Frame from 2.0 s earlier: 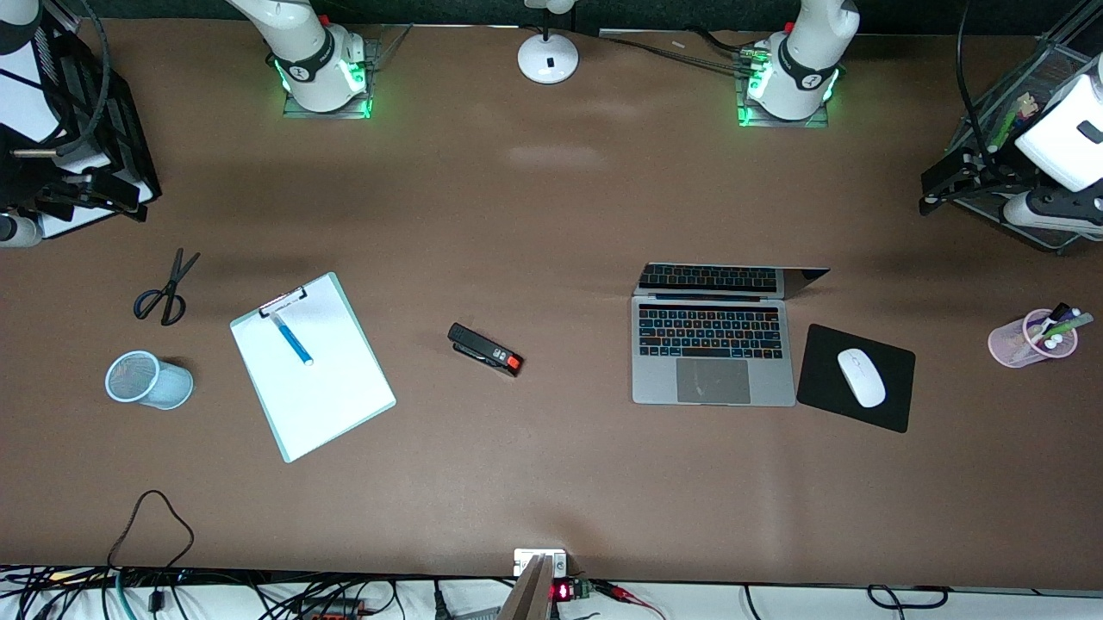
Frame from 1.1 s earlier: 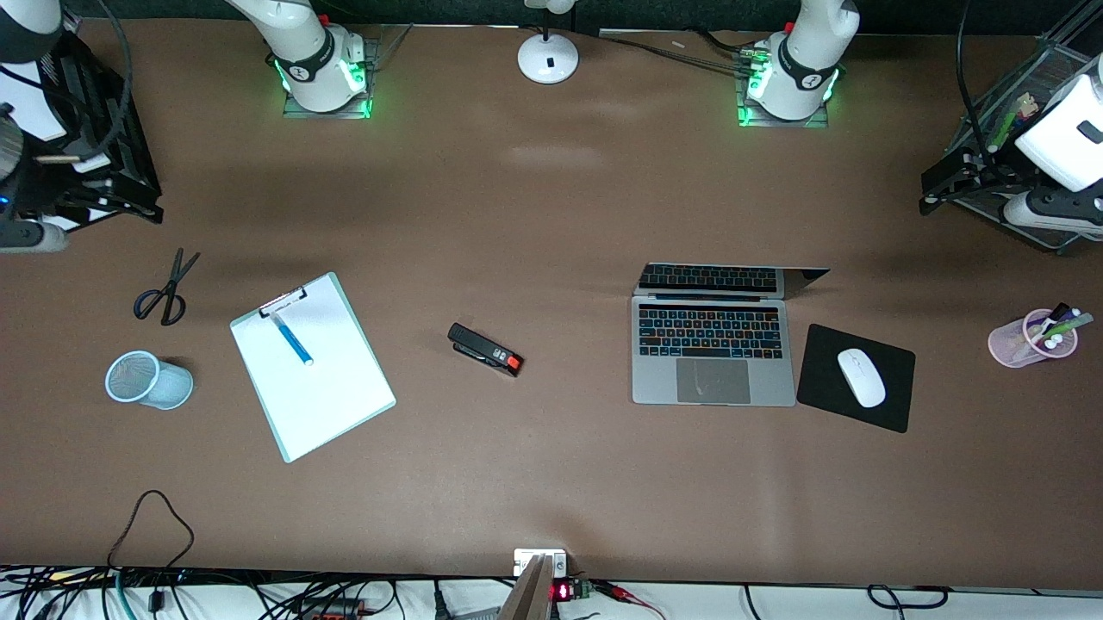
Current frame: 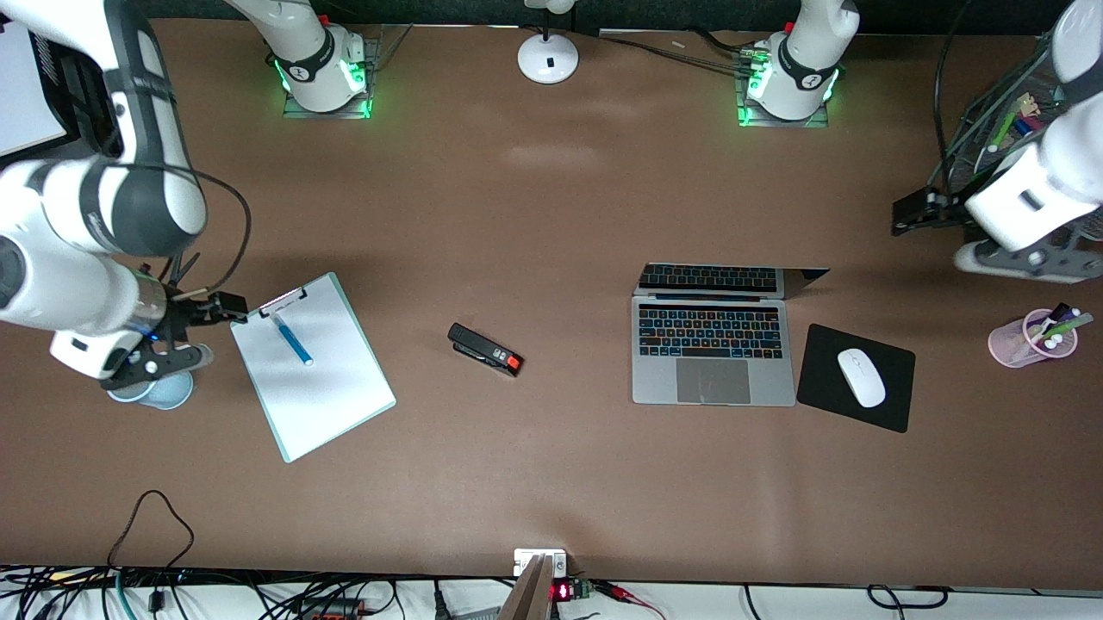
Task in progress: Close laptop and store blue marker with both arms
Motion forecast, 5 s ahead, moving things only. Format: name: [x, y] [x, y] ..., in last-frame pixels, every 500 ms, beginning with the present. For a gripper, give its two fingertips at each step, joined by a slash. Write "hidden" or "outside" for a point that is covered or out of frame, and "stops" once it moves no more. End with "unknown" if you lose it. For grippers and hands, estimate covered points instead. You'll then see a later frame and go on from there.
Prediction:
blue marker: [291, 338] [291, 338] hidden hidden hidden hidden hidden hidden hidden hidden [200, 370]
robot's left gripper: [894, 230]/[962, 238] [854, 228]/[916, 238] [798, 224]/[856, 228] [761, 233]/[817, 233] [742, 255]/[794, 254] [735, 276]/[788, 275] [726, 299]/[777, 298] [723, 319]/[774, 318] [719, 332]/[768, 331] [713, 343]/[761, 342] [703, 362]/[749, 360]
robot's right gripper: [185, 336]/[240, 319] [217, 374]/[262, 345] [248, 381]/[285, 347] [270, 382]/[304, 348] [279, 371]/[310, 339] [285, 370]/[309, 346] [289, 367]/[308, 348] [295, 362]/[303, 353] [295, 362]/[301, 356] [267, 378]/[275, 372] [211, 383]/[220, 375]

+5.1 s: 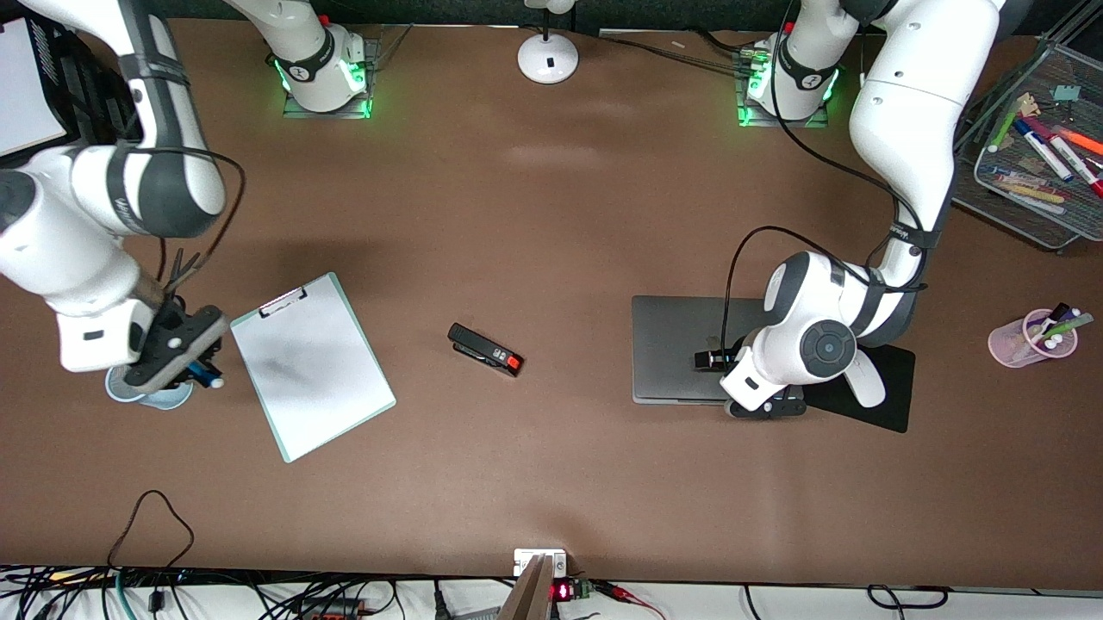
blue marker: [200, 370] [171, 375] [163, 362] [152, 346] [137, 342] [132, 347] [141, 350] [142, 358] [146, 367] [148, 375] [148, 375]
robot's left gripper: [703, 363]/[748, 361] [703, 367]/[747, 365] [748, 384]/[798, 379] [835, 365]/[896, 356] [905, 340]/[974, 326] [932, 306]/[1005, 291] [972, 258]/[1050, 244] [962, 222]/[1040, 210] [946, 182]/[1019, 179] [948, 183]/[1022, 184] [933, 181]/[1006, 187]
robot's right gripper: [203, 383]/[212, 375] [179, 386]/[186, 376] [174, 364]/[178, 354] [162, 342]/[164, 332] [147, 340]/[150, 330] [138, 345]/[140, 336] [155, 345]/[157, 337] [150, 355]/[152, 346] [148, 357]/[150, 349] [139, 366]/[147, 340] [111, 379]/[129, 327]

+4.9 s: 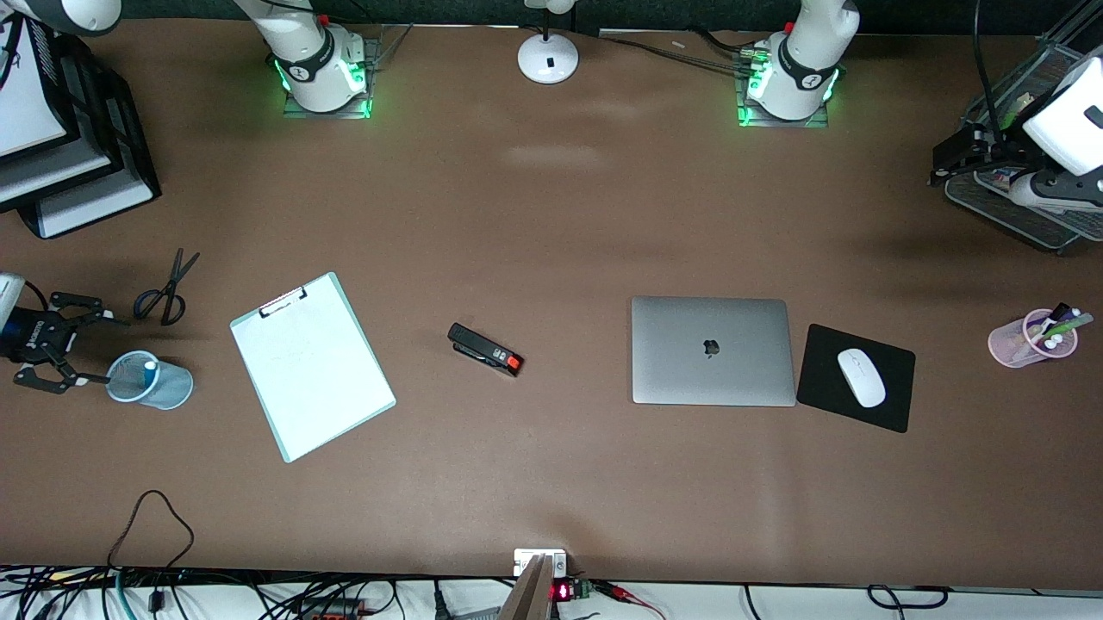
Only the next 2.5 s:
robot's right gripper: [114, 378]/[131, 328] [101, 376]/[127, 318] [121, 348]/[170, 304] [157, 281]/[219, 267] [67, 240]/[135, 240] [51, 224]/[119, 227]

